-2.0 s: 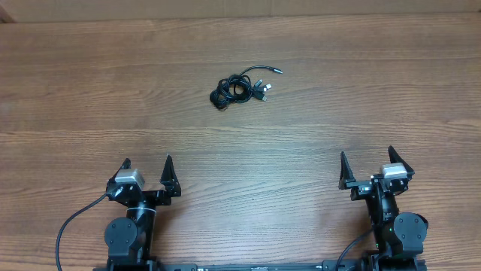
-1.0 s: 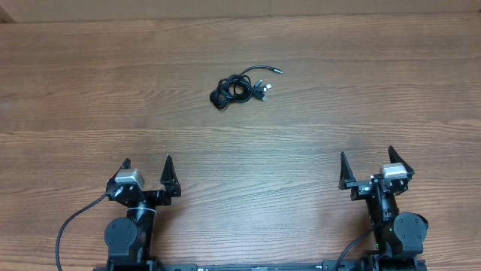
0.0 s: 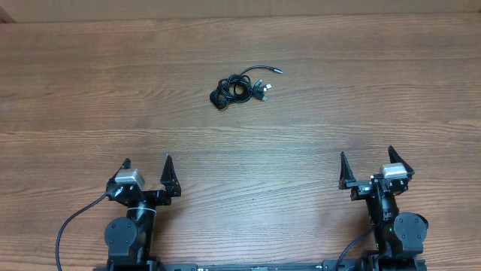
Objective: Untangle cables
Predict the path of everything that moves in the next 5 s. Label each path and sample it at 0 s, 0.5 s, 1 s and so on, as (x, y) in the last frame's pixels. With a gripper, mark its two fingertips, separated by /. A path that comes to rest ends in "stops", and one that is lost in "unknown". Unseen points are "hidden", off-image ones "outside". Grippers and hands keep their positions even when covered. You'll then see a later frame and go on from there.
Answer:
robot's left gripper: (130, 161)/(168, 158) (130, 161)/(168, 158) (130, 161)/(168, 158) (130, 161)/(168, 157) (130, 161)/(168, 158) (131, 161)/(168, 158) (128, 171)/(168, 169) (123, 172)/(165, 169) (129, 159)/(170, 156) (134, 158)/(174, 155) (136, 165)/(176, 162)

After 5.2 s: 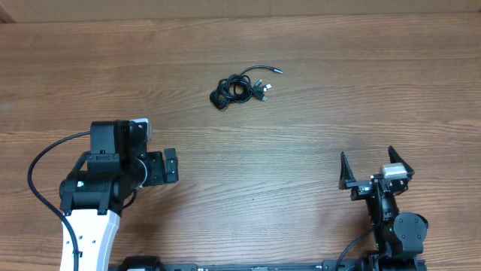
robot's left gripper: (136, 165)/(176, 162) (138, 162)/(177, 157) (172, 156)/(207, 155) (198, 135)/(231, 133) (204, 108)/(239, 103) (205, 99)/(238, 94) (207, 105)/(238, 93) (209, 101)/(237, 85) (212, 97)/(232, 85) (218, 95)/(235, 85) (218, 92)/(234, 82)

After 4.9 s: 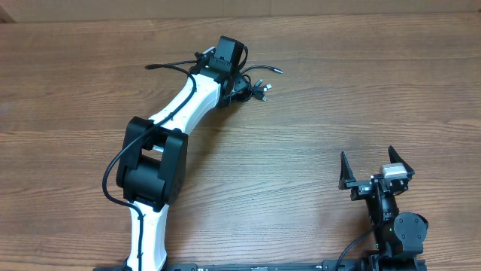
tangled black cable bundle: (238, 89) (241, 88) (243, 87) (247, 88) (247, 107) (239, 154) (232, 180) (233, 185) (238, 188) (243, 186) (253, 180)
robot's left gripper: (219, 91)/(235, 81) (222, 93)/(233, 86) (230, 90)/(231, 89) (236, 86)/(236, 86) (235, 99)/(235, 99) (237, 137)/(238, 138) (234, 163)/(234, 164) (237, 165)/(237, 165) (242, 167)/(242, 167) (250, 170)/(250, 171) (261, 166)/(261, 167)
robot's right gripper: (345, 153)/(387, 147) (345, 153)/(387, 147) (345, 153)/(387, 147) (345, 153)/(387, 147) (345, 153)/(387, 147) (345, 153)/(387, 147) (342, 154)/(384, 147) (319, 168)/(343, 156) (312, 183)/(331, 162) (314, 180)/(335, 161) (312, 186)/(327, 158)

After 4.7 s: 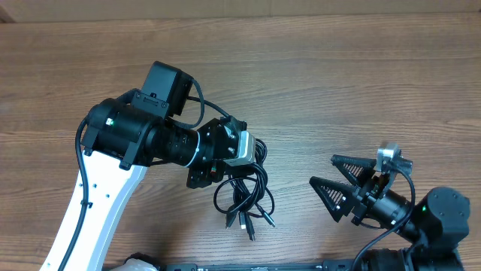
tangled black cable bundle: (246, 185) (259, 176) (268, 175) (271, 162) (250, 139) (242, 128) (249, 131) (256, 134) (256, 136) (259, 138) (261, 139)
robot's left gripper: (252, 170)/(252, 171) (264, 163)/(264, 164) (273, 162)/(273, 162) (275, 149)/(275, 150) (257, 125)/(257, 125) (229, 106)/(229, 106) (242, 108)/(242, 108) (258, 119)/(258, 119) (260, 120)/(260, 120) (265, 123)/(265, 123) (267, 124)/(267, 124)
robot's right gripper: (312, 179)/(331, 158) (311, 189)/(325, 160) (312, 199)/(323, 163) (314, 179)/(322, 153) (308, 145)/(314, 130) (267, 125)/(275, 117) (262, 120)/(270, 114) (262, 120)/(270, 114) (265, 121)/(275, 119) (269, 123)/(280, 122) (272, 123)/(285, 123)

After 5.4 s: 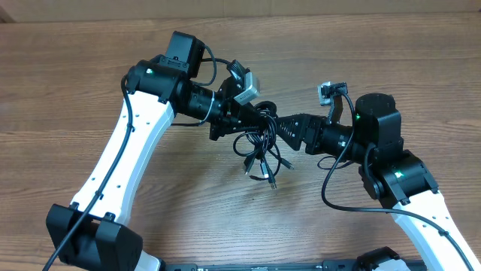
tangled black cable bundle: (262, 140) (264, 142) (266, 144) (266, 146) (262, 144) (255, 140) (248, 137) (245, 131) (242, 124) (247, 125) (252, 128)
robot's left gripper: (267, 125)/(267, 125) (269, 127)/(269, 127) (269, 129)/(269, 129) (269, 133)/(269, 133) (268, 135)/(268, 135) (265, 132)/(265, 133) (255, 126)/(255, 126) (236, 108)/(236, 108) (237, 106)/(237, 106) (244, 111)/(244, 111) (249, 114)/(249, 114)
robot's right gripper: (273, 124)/(287, 124) (276, 125)/(291, 127) (278, 128)/(298, 131) (279, 130)/(300, 133) (282, 136)/(305, 141) (284, 133)/(308, 139) (272, 138)/(295, 135) (272, 137)/(297, 130) (269, 127)/(284, 122) (274, 126)/(287, 126) (272, 122)/(285, 122)

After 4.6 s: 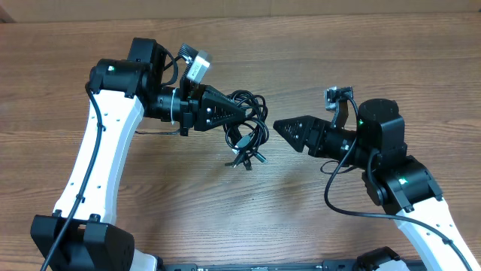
tangled black cable bundle: (247, 126) (254, 129) (253, 129) (253, 130) (252, 133) (250, 137) (252, 138) (255, 140) (264, 142) (272, 153) (254, 142)
robot's left gripper: (244, 111)/(244, 111) (254, 118)/(254, 118) (260, 124)/(260, 124) (263, 126)/(263, 126) (263, 126)/(263, 126) (255, 131)/(255, 131) (256, 134)/(256, 134) (263, 137)/(263, 137) (271, 141)/(271, 141) (279, 151)/(279, 151) (261, 137)/(261, 137)
robot's right gripper: (276, 125)/(291, 128) (272, 123)/(285, 122) (264, 126)/(277, 127) (259, 127)/(273, 127) (258, 132)/(274, 130) (276, 137)/(295, 132) (278, 123)/(299, 110) (277, 125)/(298, 112) (276, 119)/(298, 105) (299, 108)/(329, 110) (289, 135)/(317, 136)

